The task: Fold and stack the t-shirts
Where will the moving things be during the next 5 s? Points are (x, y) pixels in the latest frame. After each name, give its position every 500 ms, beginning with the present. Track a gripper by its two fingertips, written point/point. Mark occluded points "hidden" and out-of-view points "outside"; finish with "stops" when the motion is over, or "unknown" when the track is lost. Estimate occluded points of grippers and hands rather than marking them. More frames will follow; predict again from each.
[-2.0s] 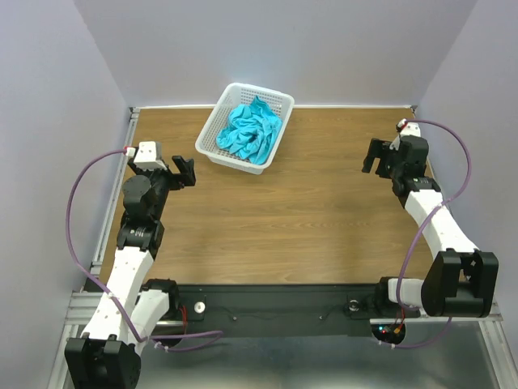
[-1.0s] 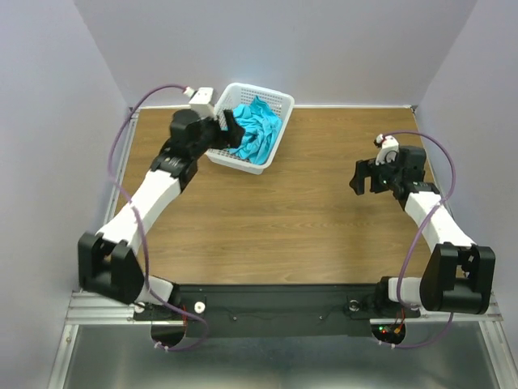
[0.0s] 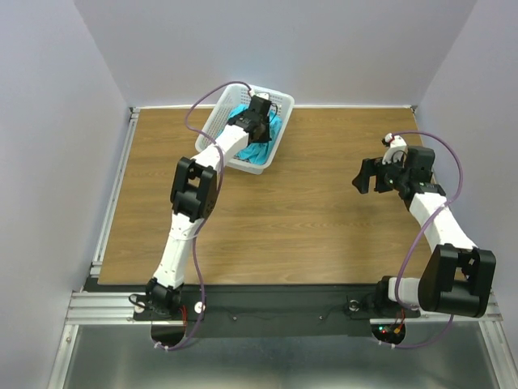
turquoise t-shirt: (250, 132) (269, 112) (309, 112) (305, 166) (303, 176) stops
white plastic basket: (245, 128) (245, 128) (245, 128) (245, 128) (245, 128) (245, 128) (240, 128) (228, 127) (191, 129) (167, 129) (164, 128)
robot's left gripper: (263, 139)/(264, 139) (272, 78)/(272, 78) (304, 49)/(304, 49) (306, 132)/(319, 139) (205, 106)/(231, 103) (179, 136)/(198, 131) (196, 131)/(210, 133) (204, 134)/(207, 135) (142, 149)/(145, 148) (129, 147)/(135, 146) (117, 144)/(130, 142)

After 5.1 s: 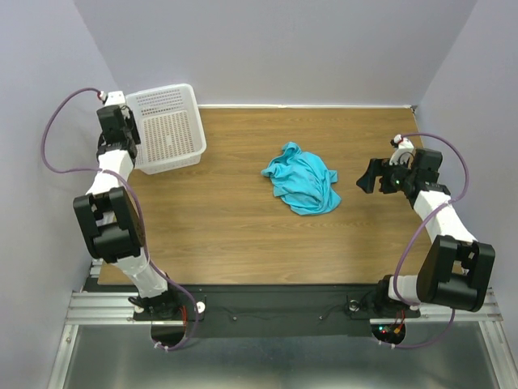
turquoise t-shirt: (303, 179) (303, 179) (303, 179) (303, 179) (303, 178) (303, 170) (309, 199) (312, 203) stops
robot's left gripper: (118, 136)/(131, 134) (133, 142)/(161, 136) (187, 175)/(208, 174) (198, 185)/(218, 186) (199, 186)/(219, 187) (199, 173)/(219, 176) (223, 173)/(240, 180) (282, 154)/(296, 165) (304, 168)/(316, 178) (307, 171)/(316, 176) (314, 178)/(314, 178)
robot's right gripper: (357, 182)/(378, 180) (351, 184)/(369, 180) (348, 184)/(364, 181) (328, 176)/(344, 172) (322, 175)/(326, 174) (324, 150)/(324, 150) (339, 238)/(340, 234) (348, 202)/(364, 193) (357, 195)/(373, 193) (356, 195)/(372, 194) (354, 197)/(369, 195)

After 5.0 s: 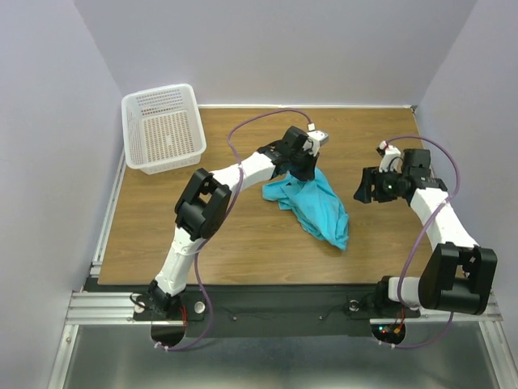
turquoise t-shirt: (312, 203) (313, 204) (313, 204) (312, 202) (309, 187) (300, 205) (301, 219) (298, 222) stops
robot's left gripper: (314, 178)/(314, 178) (311, 169)/(311, 169) (306, 174)/(306, 174) (299, 175)/(299, 175) (257, 159)/(257, 159) (256, 206)/(256, 206) (251, 226)/(261, 229) (267, 225)/(279, 233) (286, 233)/(296, 241) (291, 233)/(301, 241) (291, 239)/(292, 240)
robot's right gripper: (354, 196)/(370, 195) (341, 204)/(351, 203) (338, 212)/(347, 210) (337, 224)/(337, 224) (375, 158)/(375, 158) (352, 215)/(352, 215) (347, 242)/(347, 242) stops

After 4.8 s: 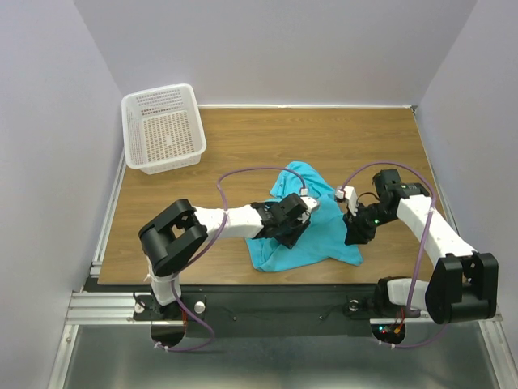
turquoise t-shirt: (301, 224) (296, 219) (276, 202) (266, 199) (259, 193) (253, 186) (257, 176) (247, 173) (256, 207) (253, 202) (253, 202)
robot's left gripper: (288, 237)/(295, 243) (292, 225)/(292, 225) (232, 175)/(232, 175) (222, 176)/(222, 176) (223, 156)/(223, 156) (228, 138)/(228, 138) (217, 124)/(217, 124) (192, 110)/(192, 110) (233, 160)/(233, 160) (217, 150)/(217, 150) (217, 150)/(217, 150)
robot's right gripper: (344, 243)/(346, 240) (347, 232)/(350, 227) (332, 195)/(340, 191) (315, 187)/(321, 182) (301, 213)/(304, 204) (287, 218)/(288, 212) (300, 176)/(300, 176) (313, 136)/(313, 136) (310, 188)/(320, 178) (299, 212)/(302, 201) (295, 207)/(296, 205)

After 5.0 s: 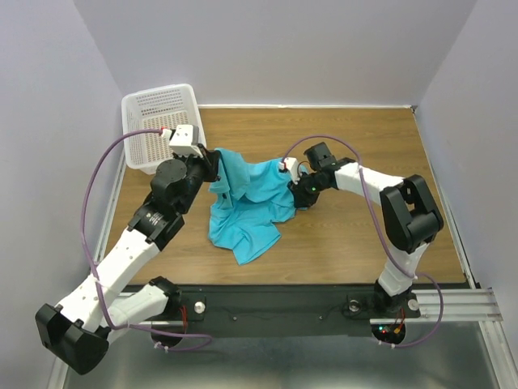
turquoise t-shirt: (253, 202) (261, 205) (260, 205) (267, 207) (278, 197) (284, 187) (285, 186) (285, 186) (285, 186) (300, 178) (312, 173)
robot's left gripper: (217, 150)/(217, 150) (214, 148)/(214, 148) (192, 131)/(192, 131) (240, 142)/(240, 142) (246, 127)/(246, 127) (239, 121)/(239, 121) (240, 119)/(240, 119) (241, 120)/(241, 120) stops
robot's right gripper: (295, 207)/(296, 205) (310, 171)/(310, 171) (349, 159)/(349, 159) (340, 182)/(340, 182) (346, 156)/(346, 156) (347, 138)/(347, 138) (341, 136)/(351, 132) (341, 149)/(354, 145) (346, 157)/(353, 155) (366, 148)/(366, 148) (377, 137)/(377, 137)

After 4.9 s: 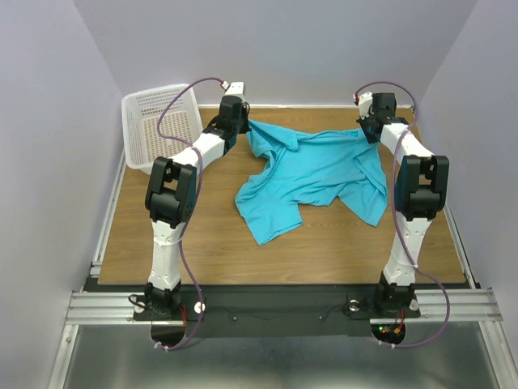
turquoise t-shirt: (312, 173) (312, 172) (312, 173) (312, 174) (312, 175) (312, 175) (312, 175) (312, 175) (306, 184) (300, 199) (305, 208)
robot's left gripper: (245, 121)/(245, 121) (245, 119)/(245, 119) (246, 118)/(246, 118) (251, 114)/(258, 114) (240, 112)/(255, 113) (228, 196)/(242, 194) (237, 199)/(243, 197) (242, 196)/(242, 196) (232, 196)/(232, 196) (218, 218)/(218, 218) (214, 236)/(228, 230)
robot's right gripper: (377, 137)/(377, 137) (380, 137)/(381, 137) (389, 136)/(389, 136) (383, 138)/(403, 130) (362, 192)/(378, 178) (363, 224)/(374, 212) (364, 223)/(376, 213) (372, 222)/(372, 222) (389, 220)/(389, 220) (411, 238)/(411, 238) (399, 239)/(412, 227)

